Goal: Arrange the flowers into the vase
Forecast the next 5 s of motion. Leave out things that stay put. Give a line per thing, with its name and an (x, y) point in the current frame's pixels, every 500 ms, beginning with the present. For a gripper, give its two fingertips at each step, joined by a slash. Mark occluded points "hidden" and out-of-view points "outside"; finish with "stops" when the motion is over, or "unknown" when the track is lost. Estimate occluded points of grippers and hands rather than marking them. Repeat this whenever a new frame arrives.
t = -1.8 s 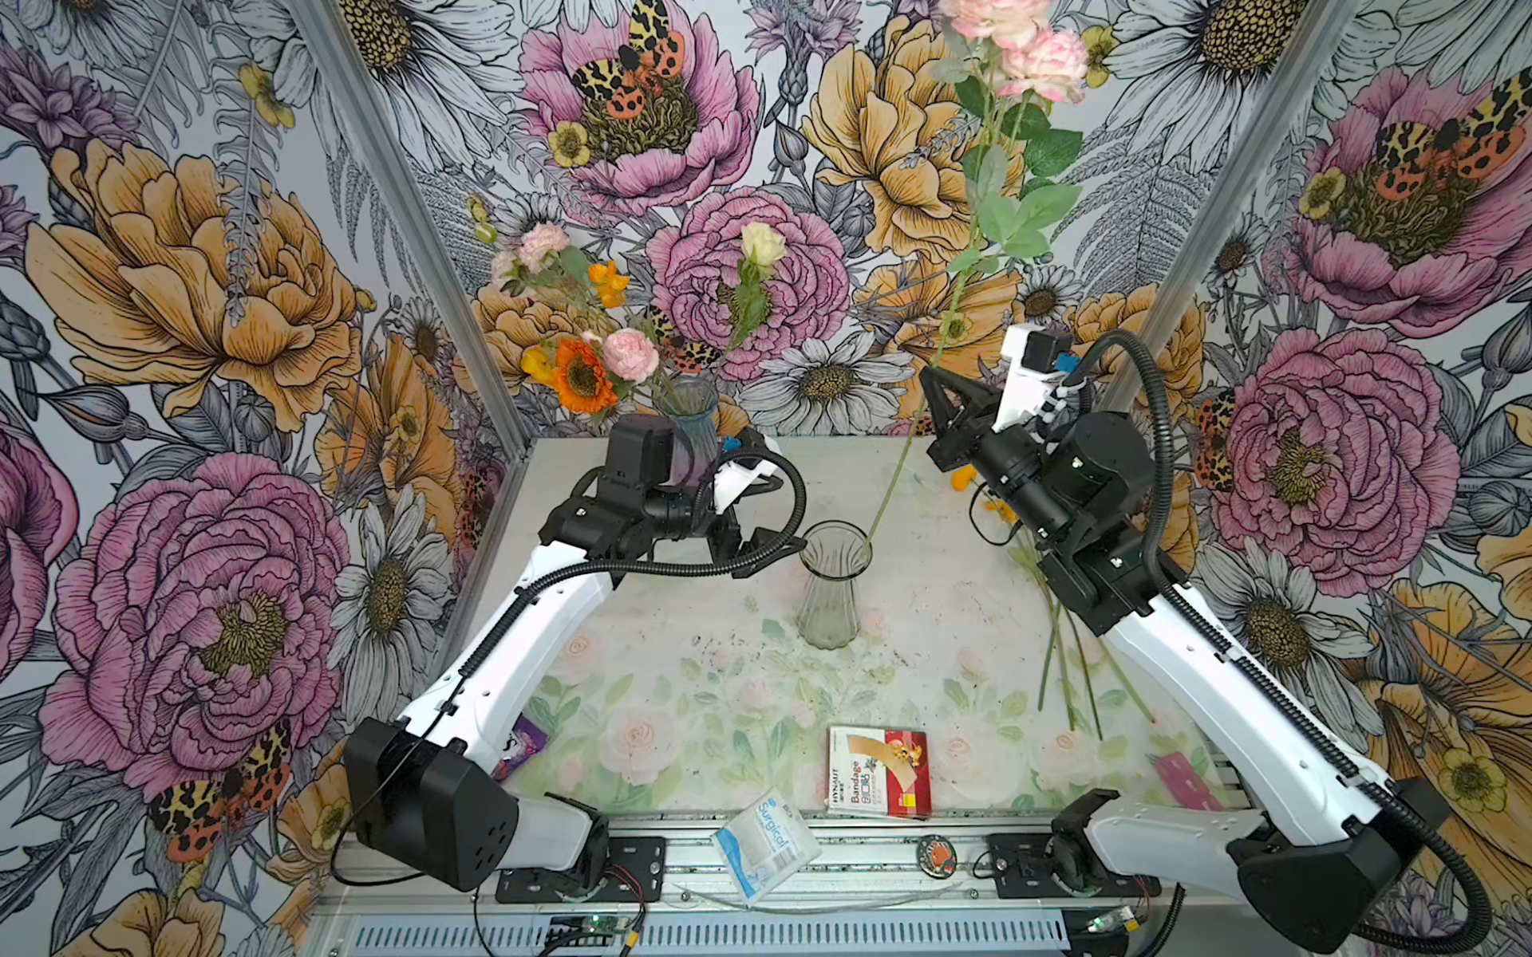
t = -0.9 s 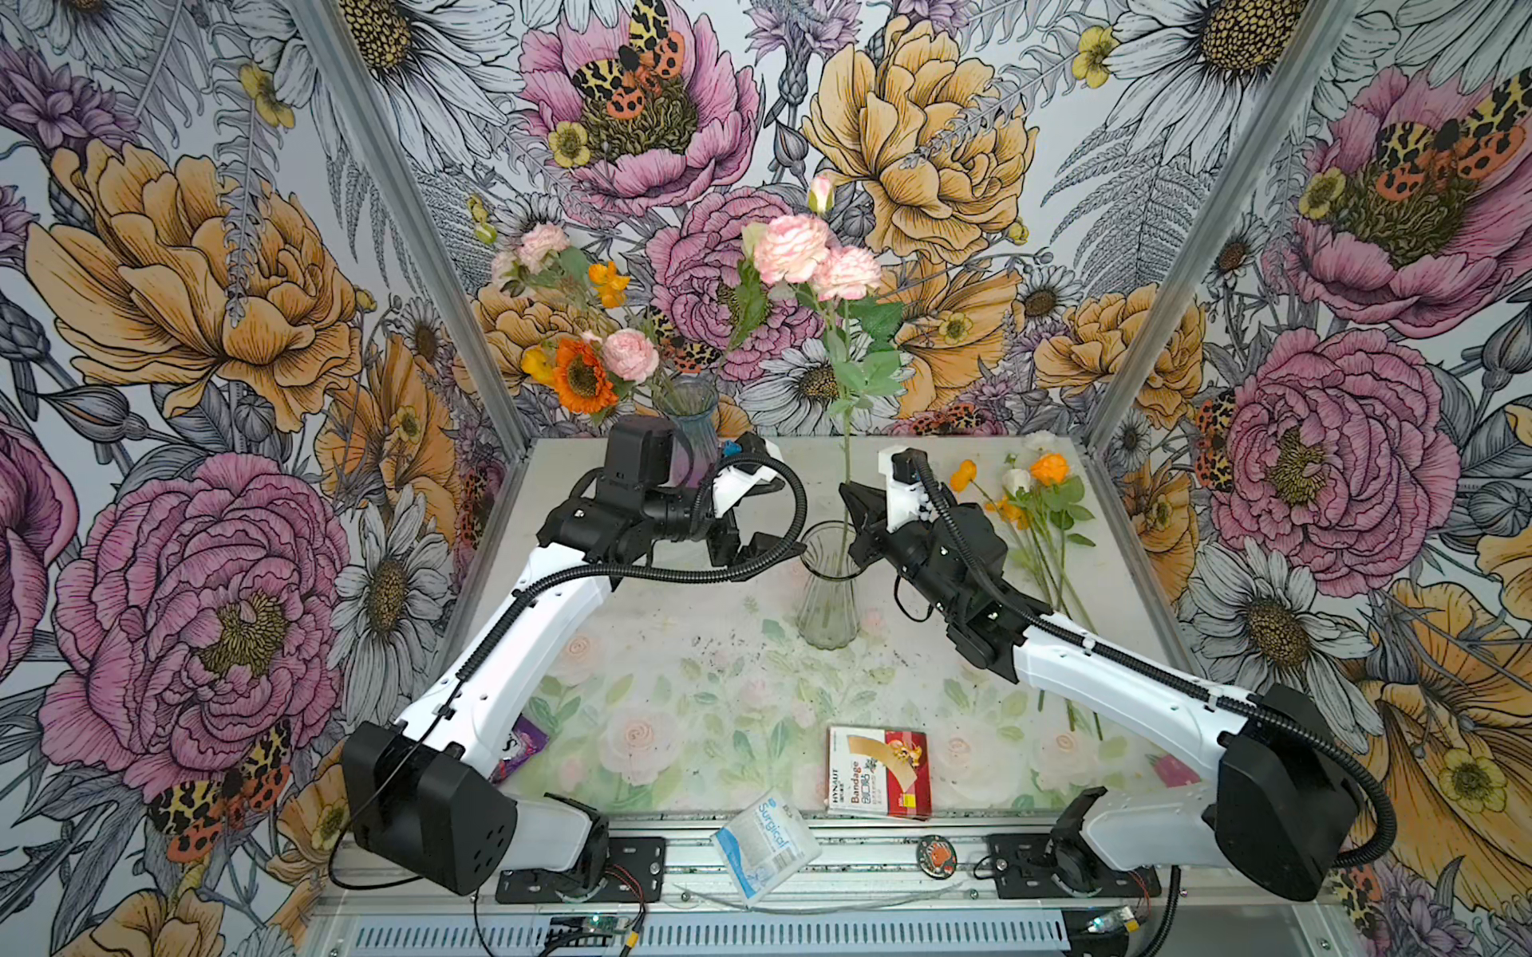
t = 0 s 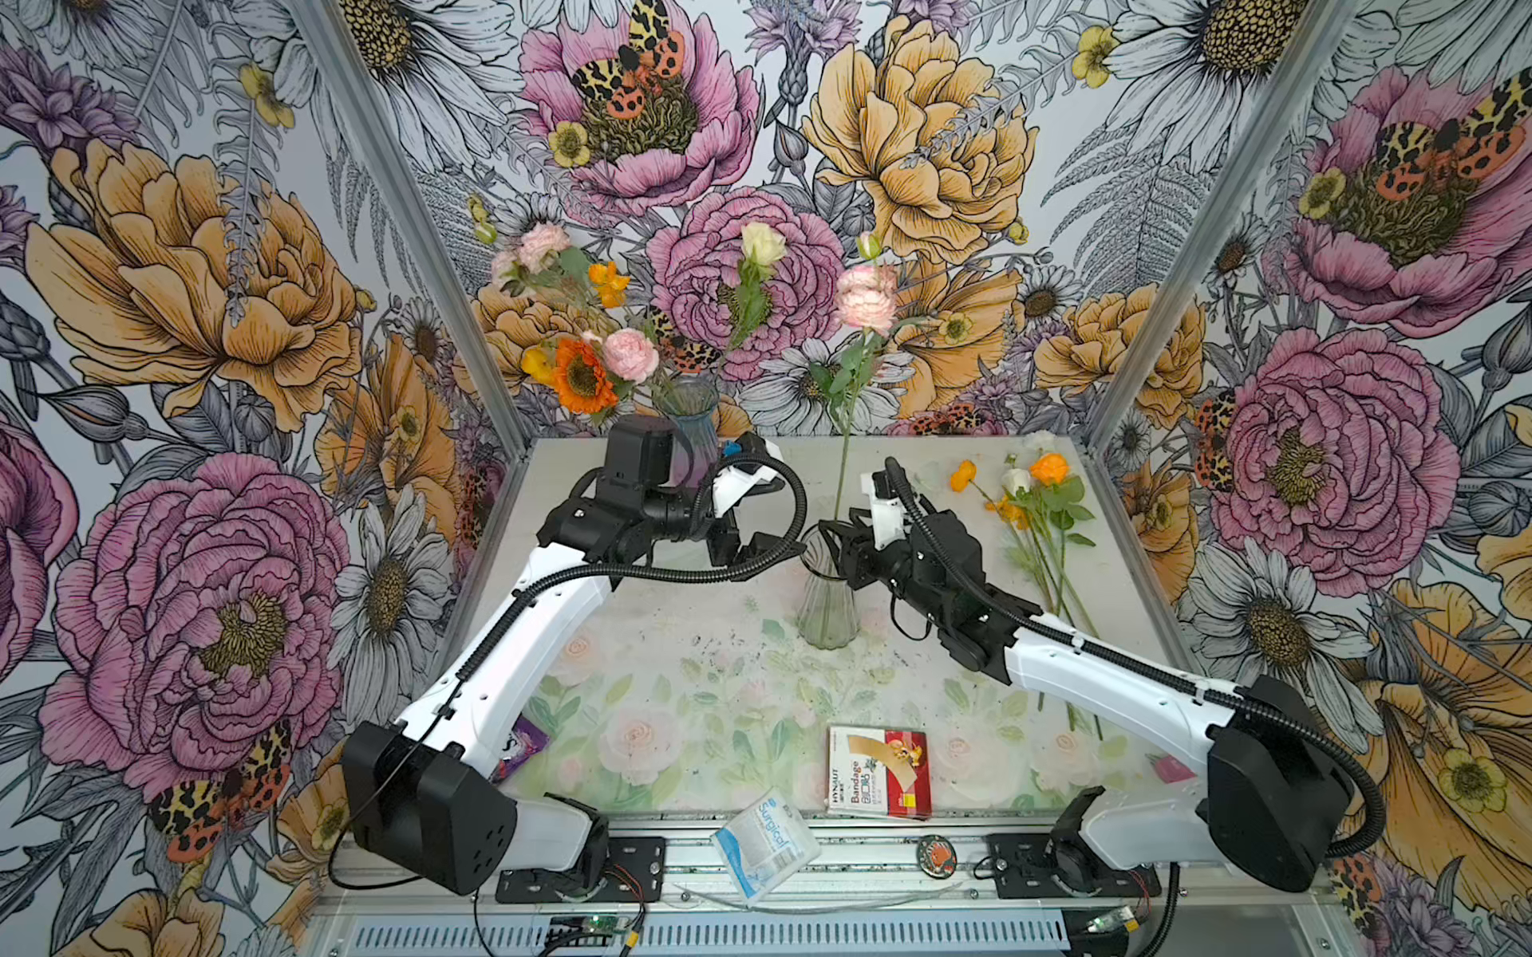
orange poppy spray: (1034, 569) (1034, 569) (1034, 569) (1034, 569) (1034, 569) (1029, 556) (1027, 502) (1031, 401) (944, 367) (836, 420) (797, 462)
robot's left gripper: (784, 487)/(804, 549) (875, 547)/(888, 619) (934, 611)/(954, 686) (931, 605)/(953, 679) (929, 601)/(951, 676) (927, 600)/(950, 674) (910, 575)/(933, 651) (801, 485)/(828, 559) (786, 486)/(810, 556) (760, 478)/(784, 545) (761, 482)/(784, 548)
robot's right gripper: (820, 524)/(849, 513) (998, 513)/(1051, 525) (1030, 612)/(1066, 624) (1033, 602)/(1064, 612) (1034, 596)/(1053, 601) (1033, 598)/(1037, 599) (1012, 544)/(1015, 544) (1003, 439)/(1006, 440) (878, 415)/(881, 413) (829, 458)/(833, 455) (806, 488)/(809, 486)

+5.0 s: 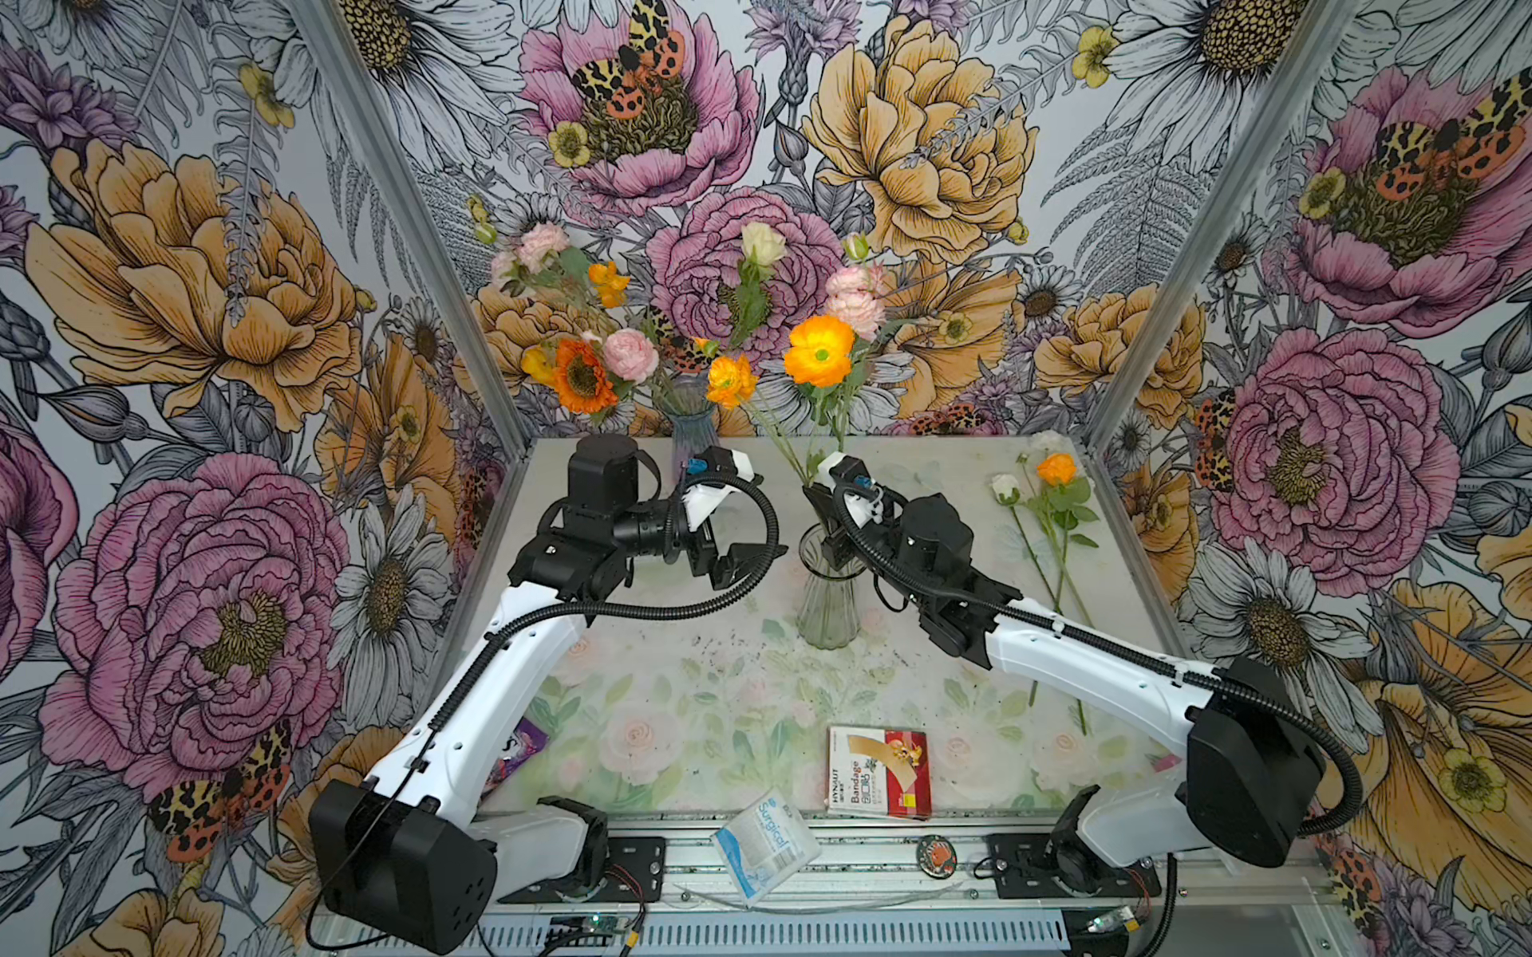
orange poppy spray: (797, 462) (788, 481) (780, 500) (771, 505) (793, 515) (788, 503) (778, 490) stops
robot's left gripper: (761, 482)/(784, 548) (762, 482)/(784, 549) (761, 482)/(783, 548) (778, 491)/(797, 559) (801, 504)/(824, 573) (795, 501)/(823, 568) (768, 539)/(805, 601) (944, 598)/(962, 680) (937, 573)/(951, 649) (934, 578)/(947, 654) (928, 566)/(942, 641)
robot's right gripper: (806, 488)/(809, 486) (803, 516)/(806, 514) (802, 526)/(818, 512) (843, 522)/(886, 493) (999, 515)/(1046, 524) (1042, 579)/(1073, 592) (1059, 581)/(1090, 595) (1070, 593)/(1092, 602) (1064, 586)/(1081, 593) stops

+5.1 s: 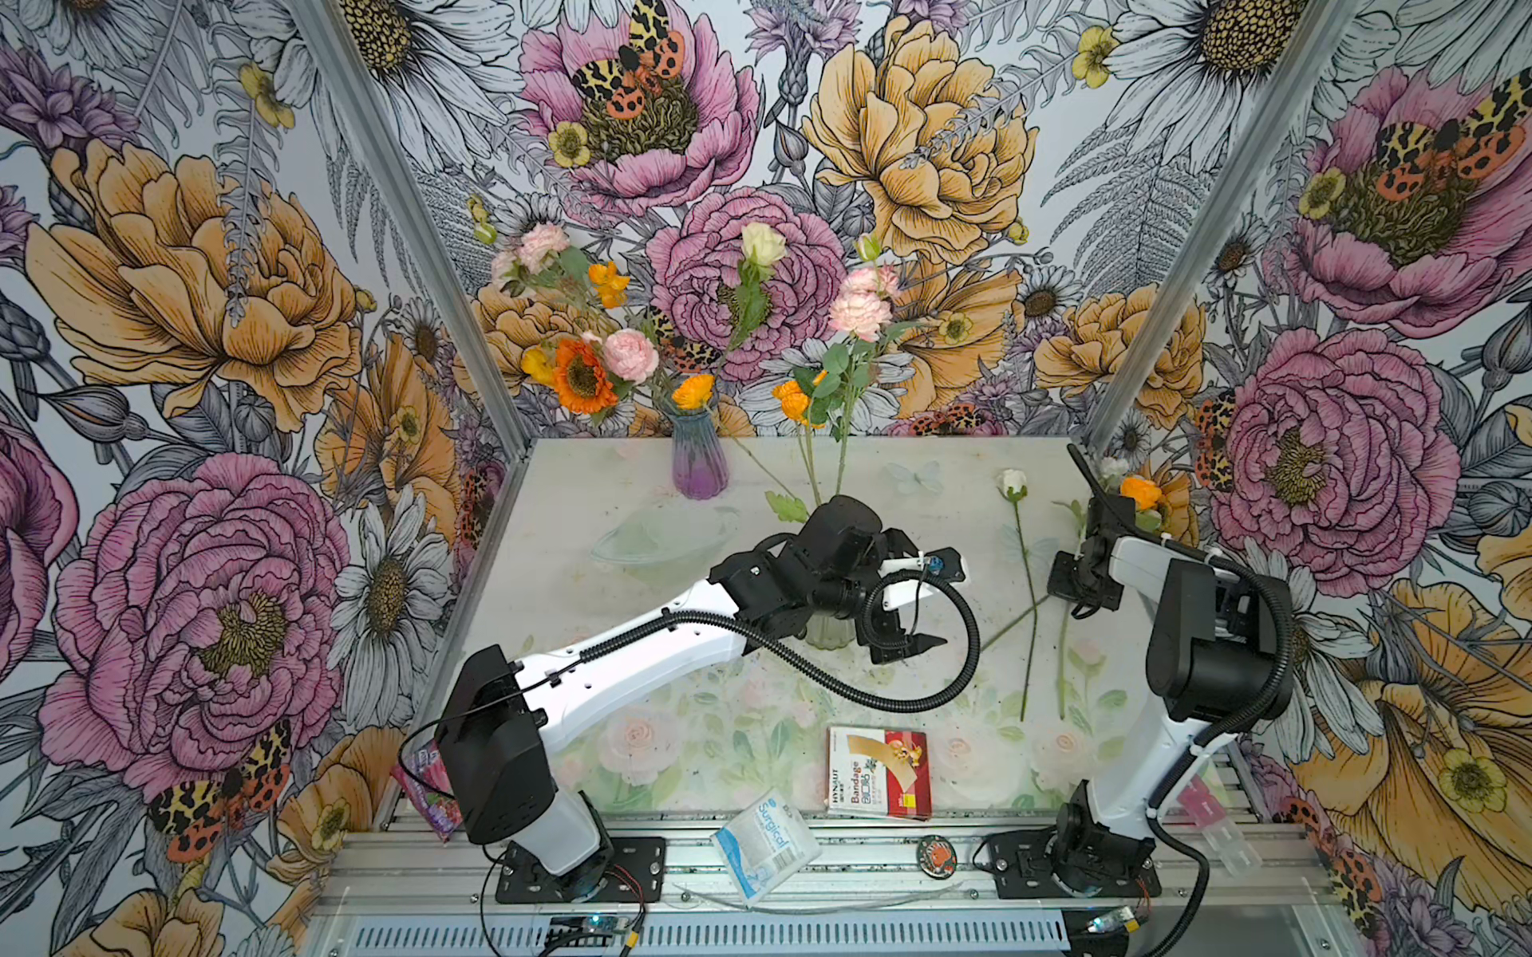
white multi-bloom flower spray: (1082, 569) (1037, 526) (1040, 477) (1045, 455) (1065, 381) (1075, 275) (1014, 286) (977, 299) (981, 347) (962, 409) (940, 425)
orange rose with leaves: (1080, 560) (1027, 541) (1033, 508) (1040, 534) (1041, 589) stops
single white rose: (1024, 586) (998, 577) stops
robot's left gripper: (927, 565)/(942, 641) (925, 564)/(939, 640) (915, 545)/(933, 623) (913, 543)/(931, 621) (929, 541)/(952, 619) (836, 538)/(862, 622) (793, 543)/(823, 617) stops
robot's right gripper: (1066, 591)/(1070, 593) (1025, 543)/(1029, 543) (1029, 491)/(1033, 492) (1008, 523)/(1011, 524) (1029, 457)/(1032, 458) (997, 404)/(1001, 403) (863, 447)/(867, 446) (880, 437)/(883, 437) (883, 459)/(888, 459) (859, 508)/(863, 508) (843, 527)/(855, 529)

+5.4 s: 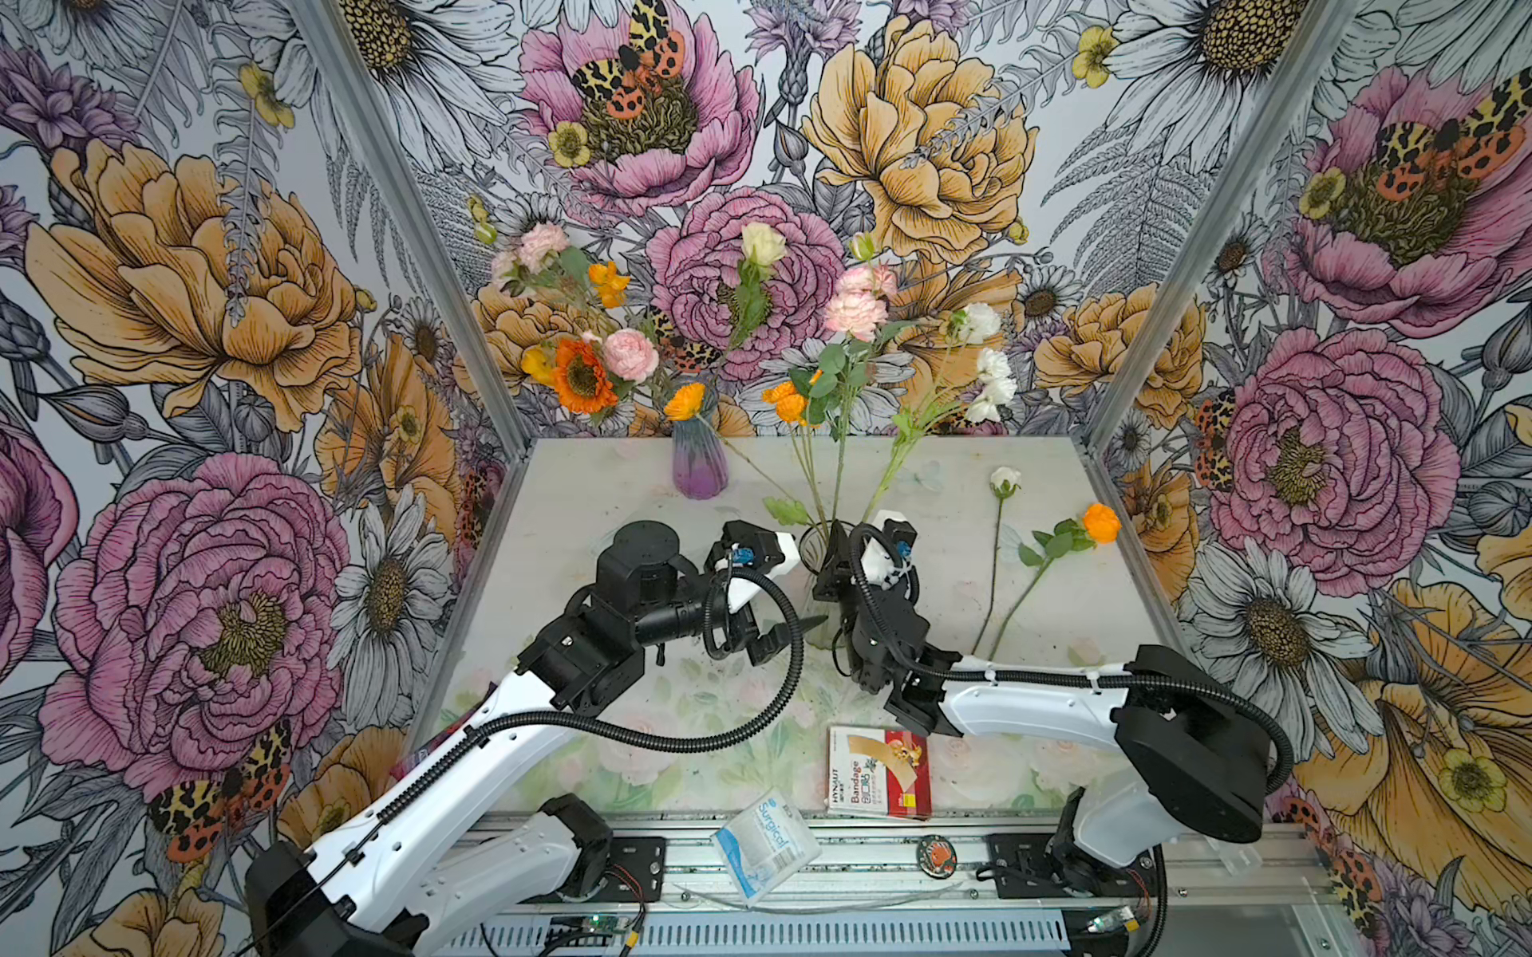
orange rose with leaves: (1041, 589) (1041, 589) (1041, 589) (1041, 589) (1041, 592) (1071, 531) (1083, 438) (982, 317) (866, 335) (812, 393) (774, 442)
robot's left gripper: (793, 541)/(823, 616) (794, 542)/(824, 618) (846, 588)/(867, 665) (857, 603)/(875, 684) (857, 606)/(874, 686) (856, 606)/(873, 686) (805, 560)/(831, 638) (785, 545)/(815, 622) stops
robot's right gripper: (835, 524)/(858, 528) (865, 516)/(903, 522) (1043, 551)/(1071, 567) (1014, 590)/(1035, 603) (1018, 596)/(1026, 602) (1030, 584)/(1033, 586) (1070, 476)/(1073, 477) (915, 412)/(918, 410) (841, 408)/(844, 406) (806, 443)/(809, 441) (779, 500)/(781, 497)

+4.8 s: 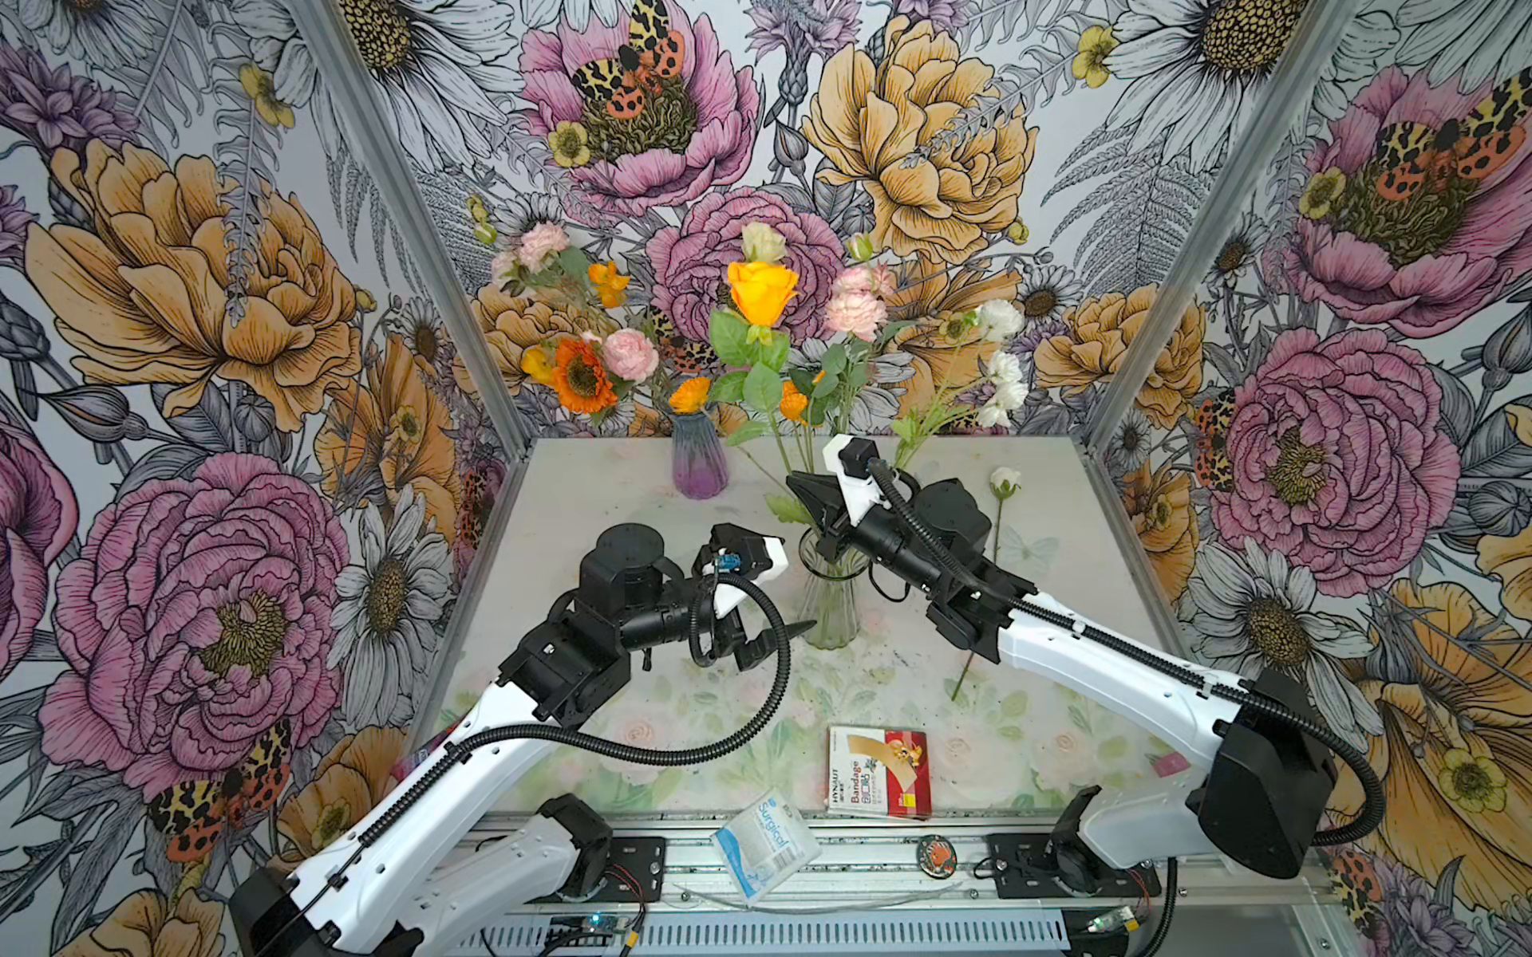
orange rose with leaves: (785, 426) (757, 467) (739, 509) stops
single white rose: (989, 574) (989, 574) (989, 574) (989, 574) (989, 574) (989, 574) (989, 574) (989, 574) (998, 580) (1017, 581) (981, 495)
robot's left gripper: (782, 544)/(812, 621) (773, 537)/(804, 612) (775, 538)/(805, 613) (788, 548)/(815, 623) (846, 596)/(868, 674) (854, 606)/(877, 683) (854, 605)/(877, 682) (853, 604)/(876, 682) (853, 604)/(876, 682) (852, 601)/(875, 680) (834, 584)/(859, 668)
robot's right gripper: (790, 478)/(792, 475) (776, 512)/(778, 510) (781, 535)/(789, 523) (819, 531)/(855, 498) (988, 520)/(1026, 527) (994, 552)/(1014, 559) (986, 550)/(1003, 558) (996, 551)/(1003, 554) (1006, 565)/(1008, 565) (1053, 554)/(1055, 555) (1088, 470)/(1090, 470)

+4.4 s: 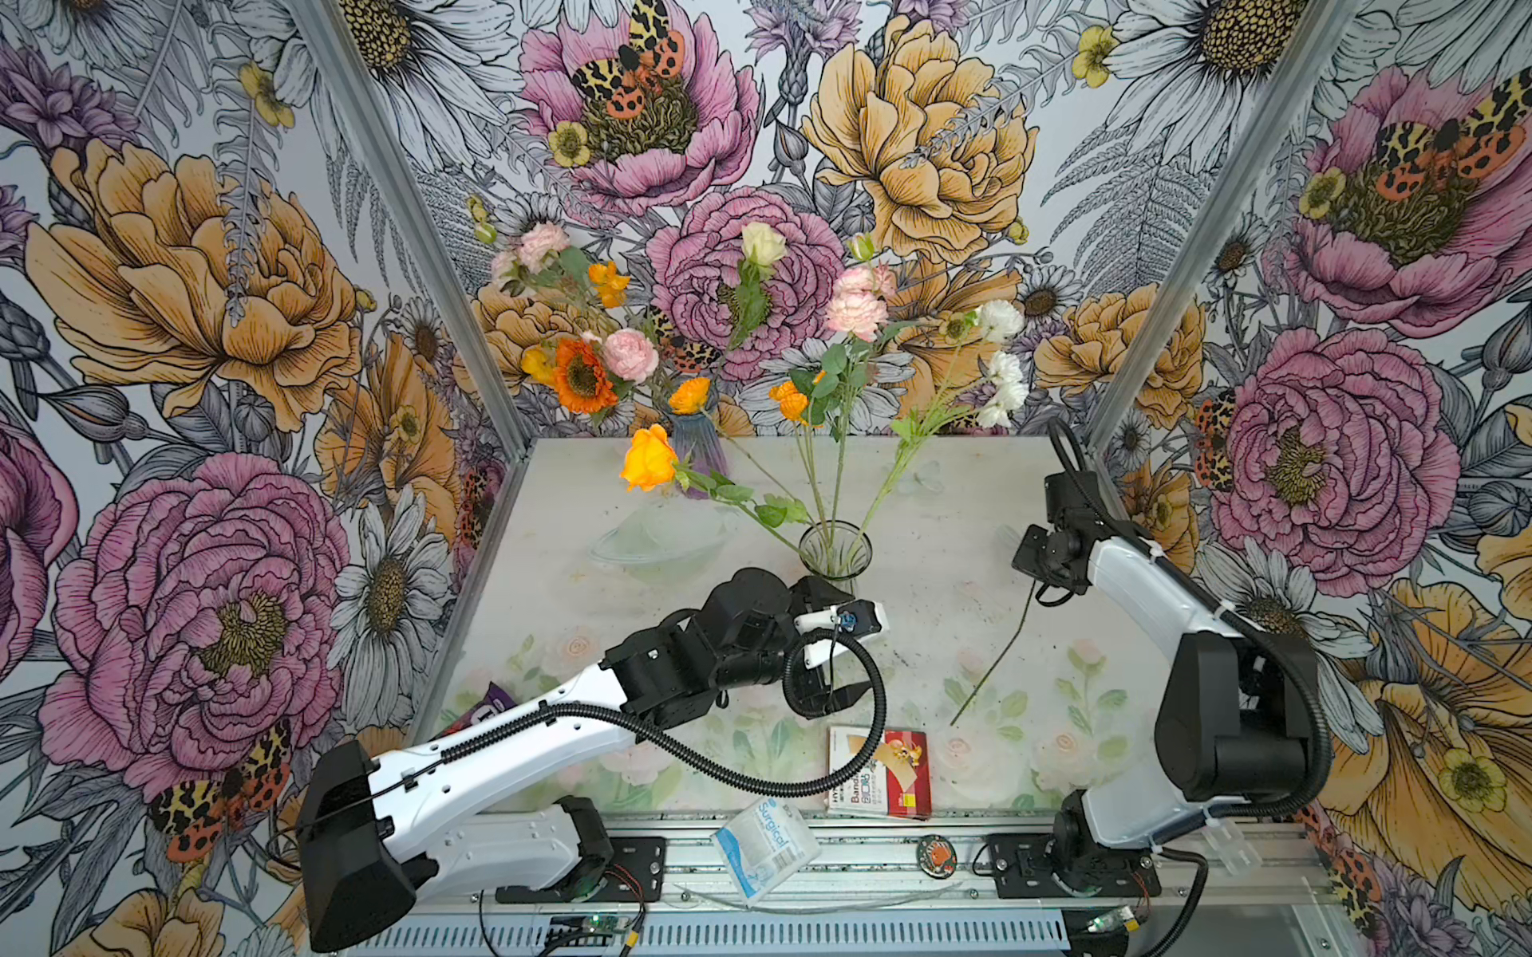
single white rose: (1024, 598) (989, 512) (953, 426) (917, 340) (884, 400) (851, 461) (840, 503) (883, 507) (905, 500) (904, 490) (898, 486)
robot's left gripper: (852, 602)/(875, 680) (843, 592)/(866, 675) (803, 558)/(835, 637) (798, 551)/(832, 629) (797, 550)/(831, 628) (793, 546)/(828, 624) (795, 548)/(829, 626) stops
robot's right gripper: (1040, 566)/(1042, 567) (1095, 504)/(1097, 505) (1033, 382)/(1036, 382) (909, 366)/(911, 365) (854, 436)/(856, 436) (830, 495)/(832, 494) (839, 511)/(842, 510) (848, 524)/(872, 515) (869, 565)/(930, 542) (838, 624)/(895, 588) (818, 597)/(876, 567)

